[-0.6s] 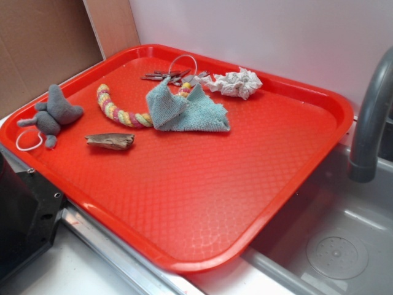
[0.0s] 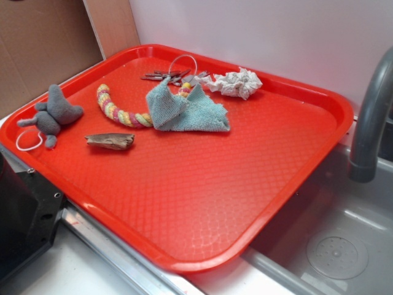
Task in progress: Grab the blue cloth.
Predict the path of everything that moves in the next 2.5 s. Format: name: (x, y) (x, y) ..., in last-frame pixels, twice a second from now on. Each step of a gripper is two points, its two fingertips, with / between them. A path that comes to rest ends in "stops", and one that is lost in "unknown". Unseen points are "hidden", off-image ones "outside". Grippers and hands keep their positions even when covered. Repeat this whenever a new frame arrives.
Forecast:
black robot gripper: outside outside (59, 23)/(87, 16) (122, 75)/(153, 67) (141, 99)/(169, 91) (150, 102)/(173, 96)

